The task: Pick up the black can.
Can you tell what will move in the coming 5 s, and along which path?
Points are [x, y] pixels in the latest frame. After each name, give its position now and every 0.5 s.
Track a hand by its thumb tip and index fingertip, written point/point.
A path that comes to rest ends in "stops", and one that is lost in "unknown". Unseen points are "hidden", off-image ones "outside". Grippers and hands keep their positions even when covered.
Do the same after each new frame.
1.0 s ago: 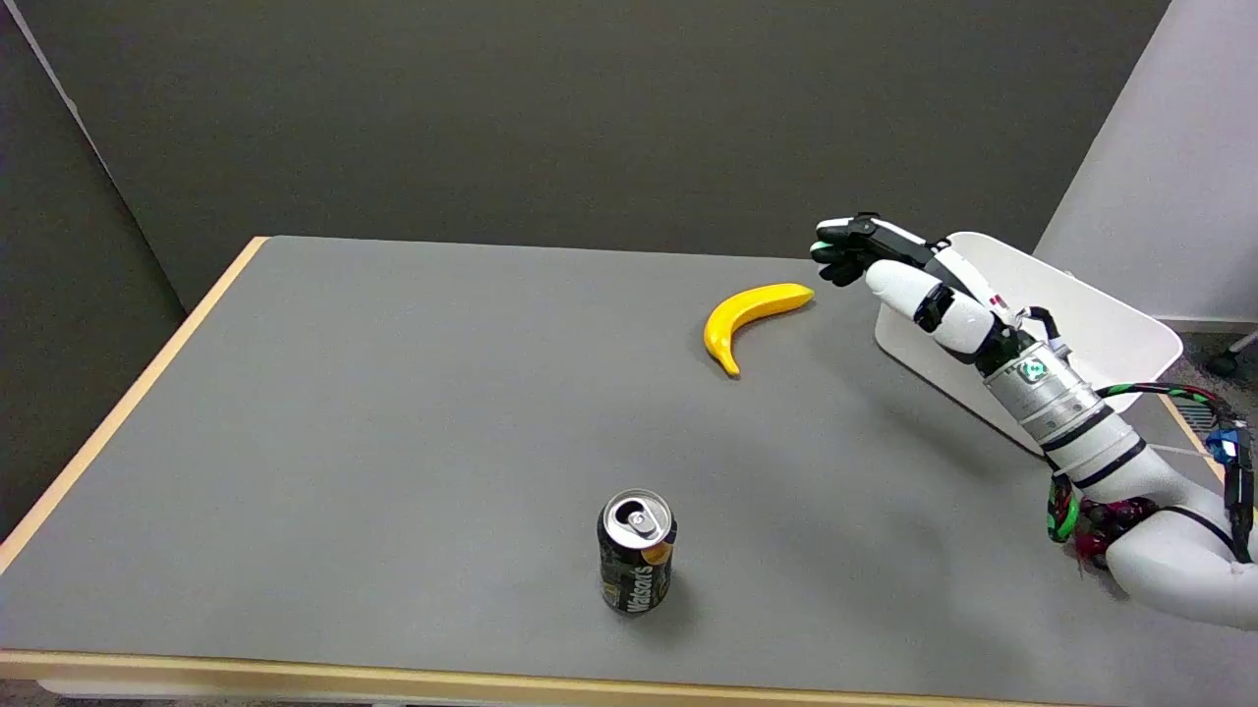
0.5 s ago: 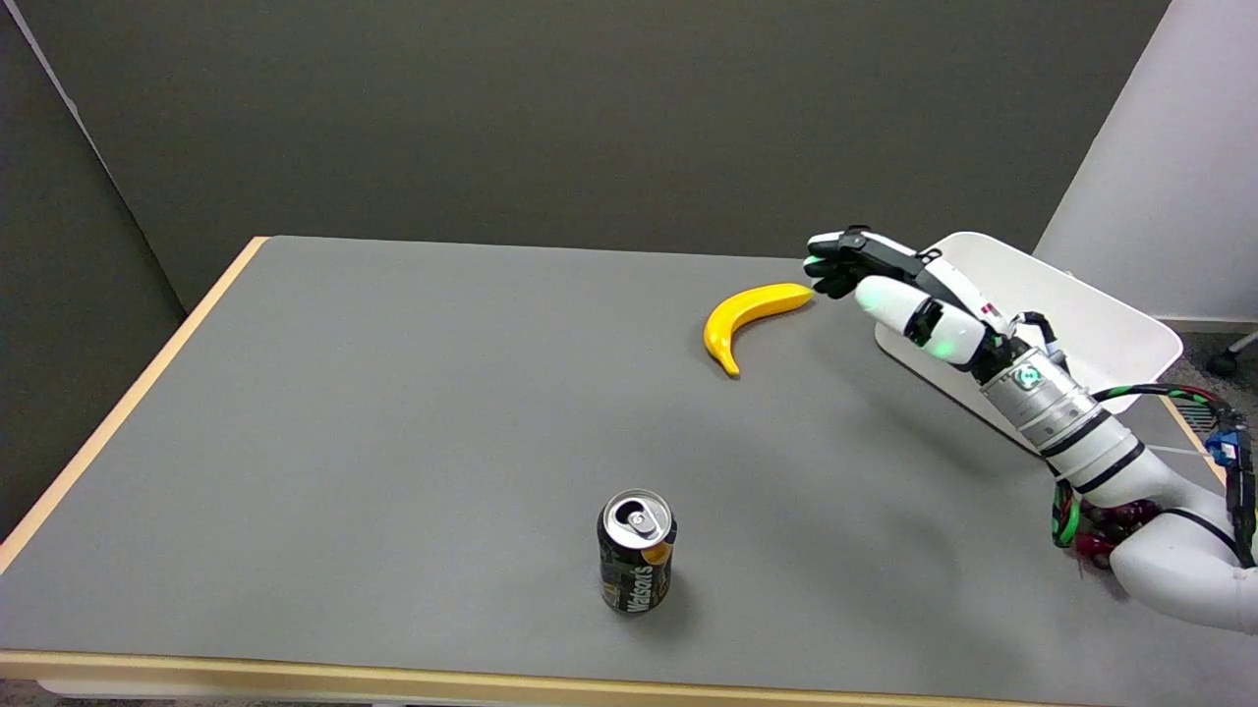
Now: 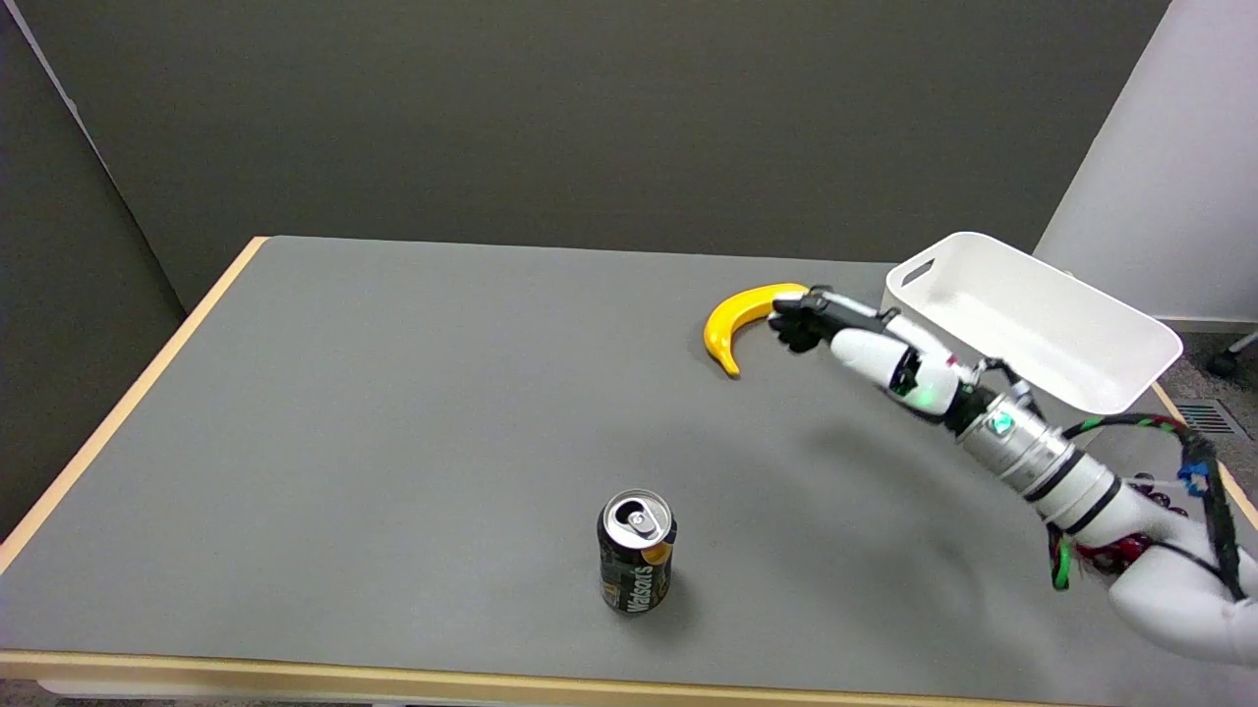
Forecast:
black soda can: [637, 552] [637, 552] [637, 552] [637, 552] [637, 552] [637, 552] [631, 558] [630, 561] [635, 552] [644, 532] [653, 513]
white and black robot hand: [835, 342]/[776, 304] [794, 415]/[724, 378] [737, 456]/[665, 419] [682, 483]/[612, 447] [653, 495]/[585, 448] [623, 511]/[558, 445] [617, 525]/[553, 453] [621, 557]/[563, 464] [616, 583]/[578, 466] [619, 564]/[594, 468] [622, 544]/[610, 470]

